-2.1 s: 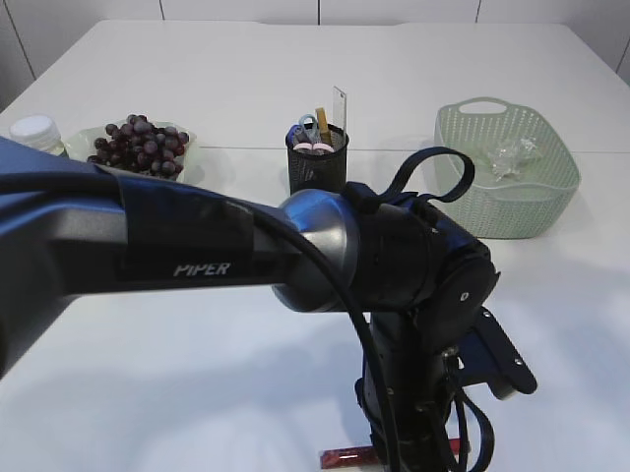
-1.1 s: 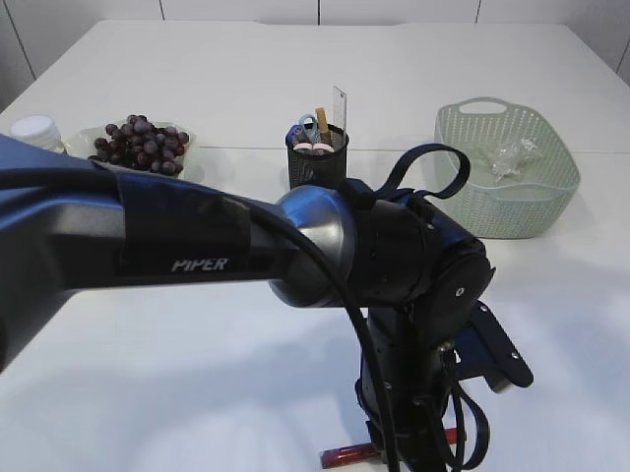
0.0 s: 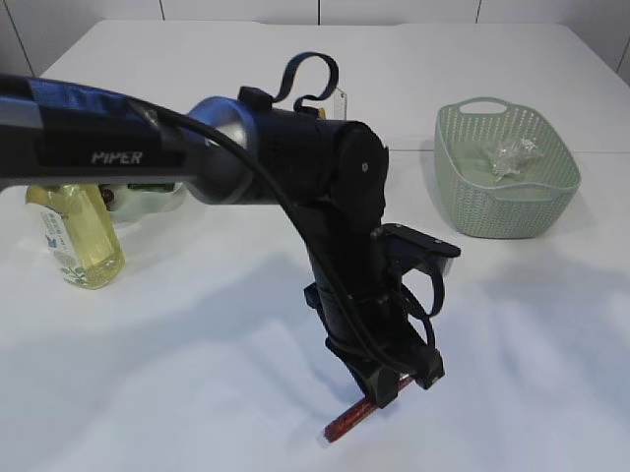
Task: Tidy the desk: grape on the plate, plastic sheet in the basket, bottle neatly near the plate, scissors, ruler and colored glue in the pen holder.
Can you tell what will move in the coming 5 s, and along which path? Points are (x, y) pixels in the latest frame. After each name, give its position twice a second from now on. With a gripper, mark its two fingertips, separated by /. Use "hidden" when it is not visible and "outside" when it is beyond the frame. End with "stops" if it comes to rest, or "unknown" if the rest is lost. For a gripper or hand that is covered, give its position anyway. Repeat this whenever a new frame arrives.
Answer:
red glitter glue pen: (371, 404) (365, 343) (337, 239) (321, 95) (314, 41) (322, 51) (322, 64) (325, 65) (329, 67) (326, 67) (326, 135)
robot's left gripper: (381, 392)/(386, 396) (382, 337)/(388, 340) (333, 233)/(338, 236) (312, 76)/(318, 77) (317, 40)/(322, 41) (323, 38)/(328, 38) (324, 68)/(328, 68) (330, 68)/(335, 68) (330, 69)/(335, 69) (328, 68)/(333, 69) (325, 72)/(336, 74)

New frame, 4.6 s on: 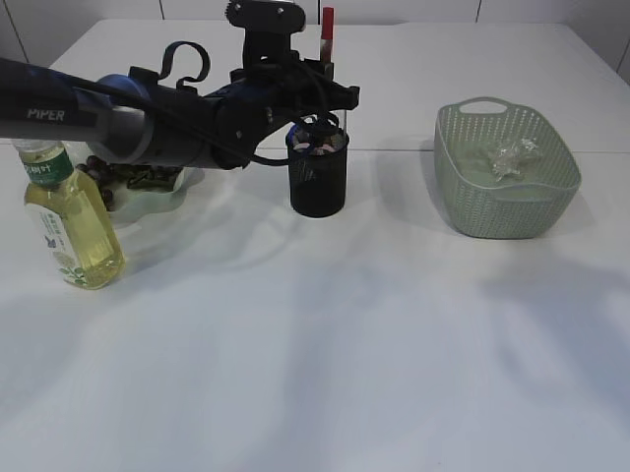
red glitter glue pen: (326, 67) (326, 157) stops
robot's left gripper: (327, 69)/(333, 70) (324, 73)/(337, 75) (324, 82)/(340, 85) (316, 90)/(333, 94) (210, 98)/(232, 104) (61, 61)/(106, 74) outside/(3, 75) outside outside outside outside

